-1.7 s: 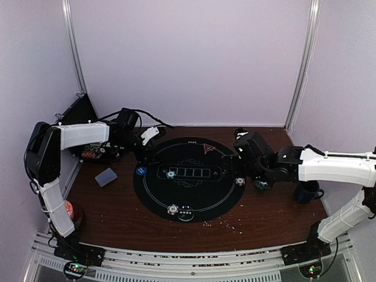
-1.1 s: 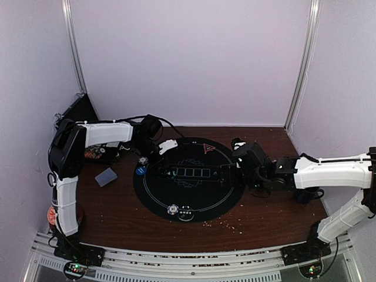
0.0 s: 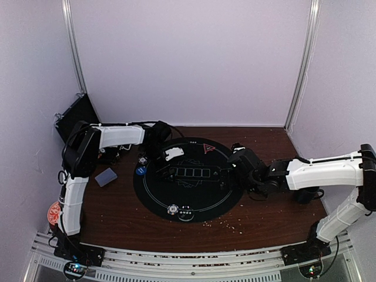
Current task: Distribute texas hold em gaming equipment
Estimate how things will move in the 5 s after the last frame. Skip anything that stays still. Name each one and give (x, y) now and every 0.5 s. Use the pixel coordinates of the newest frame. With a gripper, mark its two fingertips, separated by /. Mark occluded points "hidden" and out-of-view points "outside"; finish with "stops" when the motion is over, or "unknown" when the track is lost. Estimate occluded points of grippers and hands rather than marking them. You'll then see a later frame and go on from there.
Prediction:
teal and white poker chip: (171, 175) hidden hidden hidden (169, 166) stops
left gripper: (172, 179)/(175, 175) (173, 178)/(175, 174) (172, 176)/(175, 173) (171, 173)/(174, 169) (168, 168)/(171, 164) (166, 164)/(169, 161) (166, 165)/(169, 162) (168, 168)/(170, 165) stops

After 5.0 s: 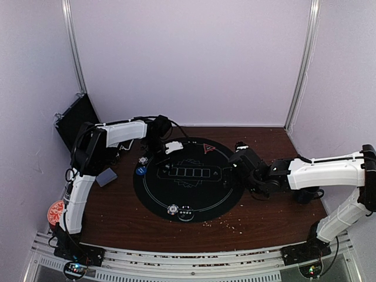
teal and white poker chip: (169, 166) (169, 166) (169, 166) (168, 166) (166, 161) (163, 155) stops
left gripper: (168, 170)/(171, 167) (168, 170)/(171, 167) (168, 170)/(171, 167) (168, 169)/(171, 166) (166, 163)/(169, 160) (160, 157)/(163, 154) (158, 155)/(161, 152) (159, 154)/(162, 151) stops

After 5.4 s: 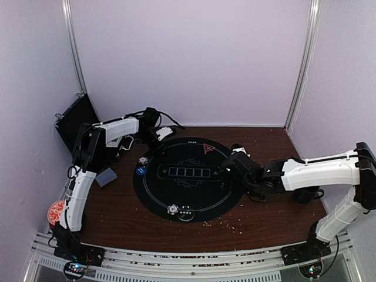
teal and white poker chip: (162, 153) (162, 153) (162, 153) (162, 153) (162, 153) (160, 152) (158, 151) (155, 151) (153, 151) (152, 151) hidden
left gripper: (161, 155)/(164, 152) (162, 155)/(164, 152) (162, 155)/(164, 152) (162, 155)/(164, 152) (162, 155)/(164, 152) (161, 154)/(164, 151) (158, 154)/(161, 151) (156, 153)/(158, 150) stops
right gripper: (222, 189)/(221, 171) (222, 190)/(220, 172) (221, 190)/(219, 172) (221, 190)/(218, 172) (220, 190)/(218, 172) (220, 190)/(217, 172) (219, 190)/(216, 173) stops

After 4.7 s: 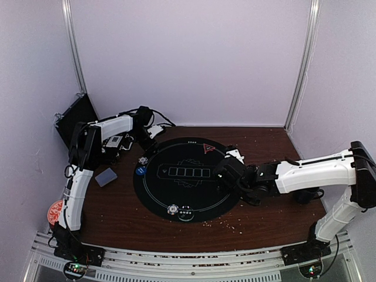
left gripper: (153, 154)/(156, 151) (154, 154)/(157, 151) (157, 153)/(160, 150) (158, 152)/(161, 149) (157, 151)/(160, 148) (157, 150)/(160, 148) (156, 150)/(159, 147) (154, 151)/(157, 148) (153, 149)/(156, 146) stops

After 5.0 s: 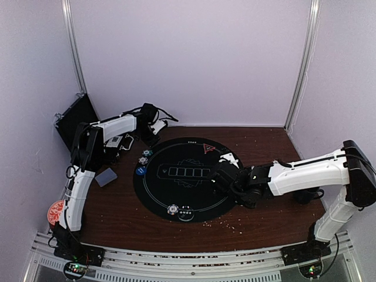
left gripper: (152, 147)/(154, 144) (150, 151)/(153, 148) (149, 153)/(152, 150) (149, 154)/(152, 151) (149, 154)/(152, 151) (152, 151)/(157, 147) (157, 147)/(164, 143) (152, 145)/(161, 140) (140, 173)/(150, 167) (141, 174)/(154, 165) (143, 175)/(157, 164)
right gripper: (214, 194)/(209, 176) (214, 194)/(209, 176) (214, 194)/(208, 176) (214, 194)/(207, 177) (214, 194)/(207, 177) (214, 194)/(207, 178) (213, 194)/(207, 178) (217, 191)/(210, 175) (243, 173)/(242, 157) (248, 182)/(247, 166) (252, 188)/(251, 174)

